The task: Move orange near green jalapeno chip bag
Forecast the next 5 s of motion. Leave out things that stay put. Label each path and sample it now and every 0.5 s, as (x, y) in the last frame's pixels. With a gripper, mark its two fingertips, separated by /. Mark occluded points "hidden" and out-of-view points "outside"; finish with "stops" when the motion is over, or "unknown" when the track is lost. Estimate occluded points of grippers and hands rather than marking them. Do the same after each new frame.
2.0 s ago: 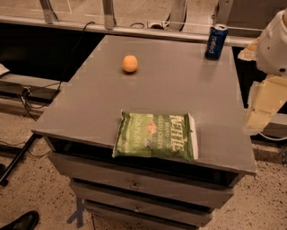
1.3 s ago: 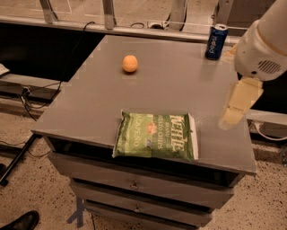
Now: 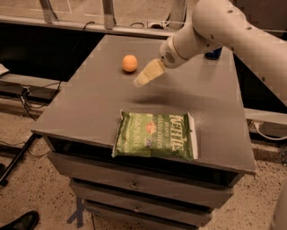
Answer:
orange: (130, 64) (130, 64) (130, 64) (130, 64) (130, 62) (134, 61) (150, 59) (167, 70) (173, 74) (179, 75) (186, 75)
robot gripper: (137, 84)/(163, 50) (129, 76)/(156, 49) (122, 69)/(148, 47) (122, 70)/(141, 53) (123, 68)/(135, 57) (129, 66)/(139, 57) (145, 65)/(154, 55) (162, 76)/(171, 65) (167, 81)/(176, 70) (173, 81)/(182, 70) (178, 81)/(188, 71)

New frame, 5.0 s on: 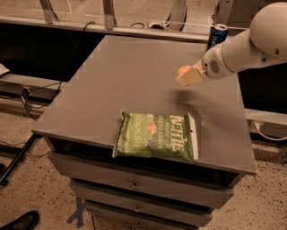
orange: (186, 75) (197, 80) (201, 87) (196, 94) (184, 99) (188, 94) (187, 95) (185, 95) (184, 94) (186, 94) (189, 95)
robot gripper: (178, 81)/(188, 71) (189, 86)/(199, 75) (192, 92)/(202, 82) (188, 99)/(198, 88) (176, 105)/(187, 93) (167, 108)/(198, 85) (167, 107)/(204, 81) (176, 100)/(212, 74) (186, 93)/(218, 67) (192, 93)/(221, 68) (194, 98)/(217, 71)

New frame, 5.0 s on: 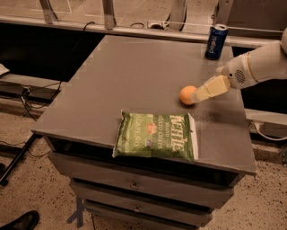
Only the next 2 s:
orange: (189, 95) (183, 90) (186, 91) (189, 93) (189, 93)
robot gripper: (194, 98)/(217, 71) (183, 107)/(208, 75) (187, 106)/(211, 71) (197, 103)/(219, 64) (215, 97)/(231, 53)

